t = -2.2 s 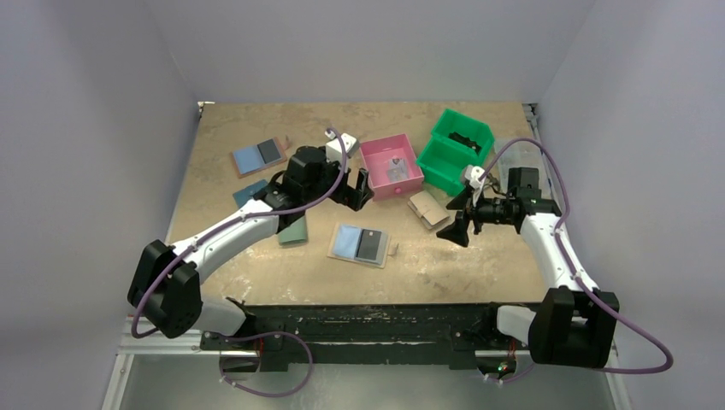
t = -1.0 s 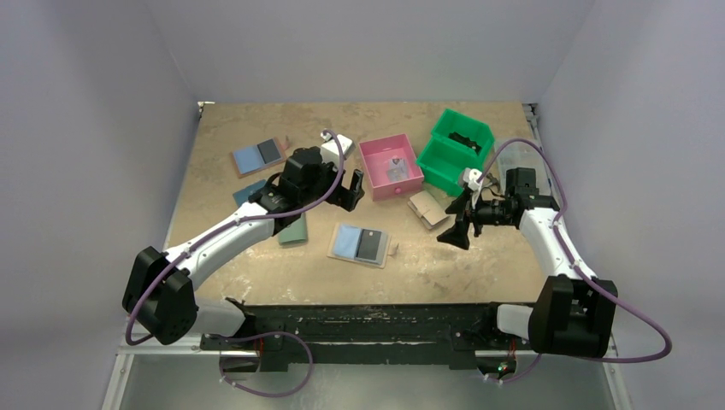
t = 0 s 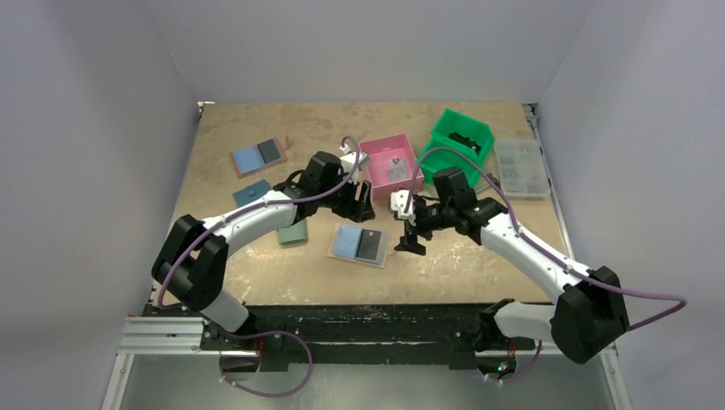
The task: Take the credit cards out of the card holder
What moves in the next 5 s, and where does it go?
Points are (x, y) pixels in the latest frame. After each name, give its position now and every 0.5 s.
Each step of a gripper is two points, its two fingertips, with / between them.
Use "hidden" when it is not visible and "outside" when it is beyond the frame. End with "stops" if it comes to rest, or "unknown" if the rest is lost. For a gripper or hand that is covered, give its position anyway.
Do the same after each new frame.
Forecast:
robot's left gripper: (357, 208)/(373, 216) (346, 241)/(357, 241) (352, 237)/(361, 237) (352, 242)/(361, 242) (355, 242)/(364, 242) (356, 240)/(358, 240) (356, 245)/(357, 244) (358, 250)/(359, 250) (357, 252)/(361, 251) (355, 252)/(356, 252) (354, 247)/(355, 246)
robot's right gripper: (396, 247)/(396, 215) (380, 244)/(380, 241) (378, 249)/(378, 247) (378, 248)/(378, 246) (377, 247)/(377, 245) (373, 246)/(373, 244) (379, 247)/(379, 240) (378, 251)/(378, 249) (375, 252)/(375, 250) (374, 250)/(374, 248) (374, 259)/(374, 241)

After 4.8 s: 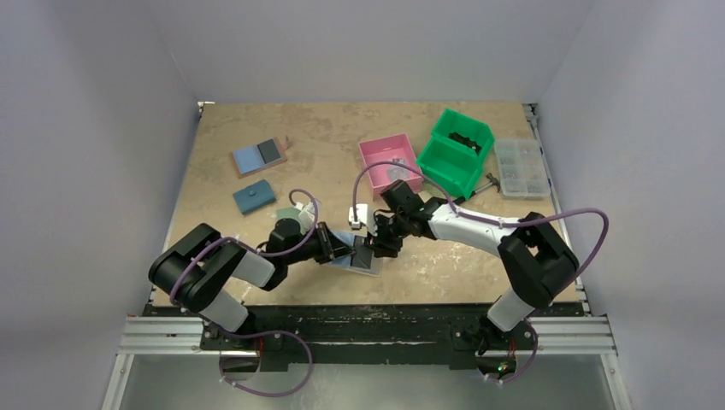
open beige card holder with blue pockets: (355, 251) (352, 245) (350, 241) (351, 238) (350, 236) (354, 236) (356, 234) stops
black credit card: (362, 254) (361, 247) (359, 244) (359, 240) (359, 238) (364, 238) (367, 236) stops
robot's left gripper: (354, 250)/(355, 250) (352, 244)/(353, 244) (350, 241)/(351, 241) (350, 237)/(351, 237) (350, 236)/(350, 236) (356, 236)/(357, 237) (359, 234)/(359, 235) stops
robot's right gripper: (375, 256)/(375, 242) (374, 247)/(376, 229) (372, 240)/(373, 234) (370, 244)/(372, 239) (370, 244)/(372, 238) (373, 241)/(375, 236) (376, 237)/(377, 235) (379, 244)/(379, 241) stops

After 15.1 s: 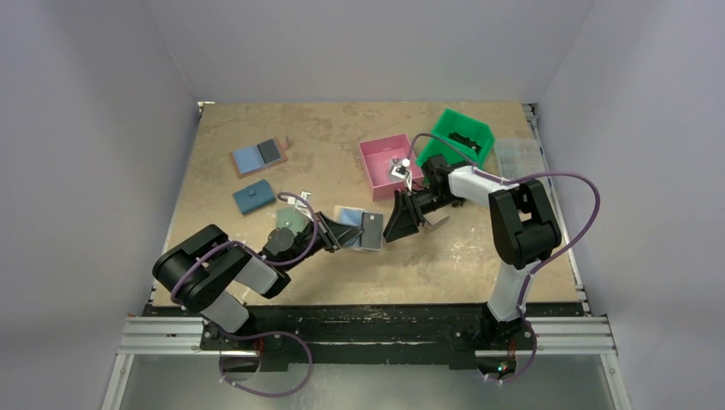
black credit card: (372, 230) (377, 232) (381, 232) (384, 233) (380, 235) (376, 236) (373, 236) (371, 237) (370, 237) (372, 238) (381, 242)

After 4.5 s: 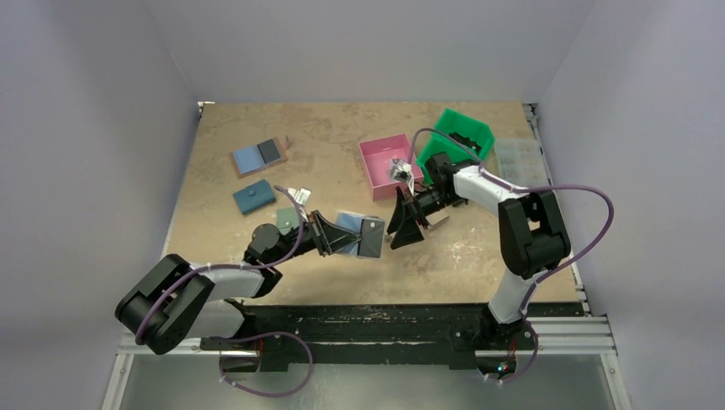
open beige card holder with blue pockets: (360, 234) (369, 237) (370, 235) (360, 233) (361, 233) (369, 237) (377, 236) (374, 234) (370, 237) (373, 244) (376, 248)
black credit card: (372, 238) (380, 242) (380, 241) (371, 237) (372, 238) (380, 242) (387, 241) (379, 238) (365, 236) (361, 243) (361, 248)
robot's left gripper: (360, 235)/(361, 235) (372, 237)/(372, 238) (369, 236)/(369, 237) (359, 233)/(359, 233) (361, 235)/(361, 235) (368, 238)/(368, 238) (377, 238)/(377, 238) (369, 233)/(369, 233) (357, 226)/(358, 226) (352, 233)/(352, 233) (354, 238)/(354, 238)
robot's right gripper: (391, 245)/(388, 231) (390, 248)/(383, 236) (388, 243)/(388, 243) (386, 243)/(384, 240) (387, 244)/(381, 237) (391, 242)/(384, 232) (392, 244)/(384, 234) (388, 241)/(386, 238) (389, 243)/(387, 240) (388, 247)/(387, 245) (388, 251)/(390, 249)

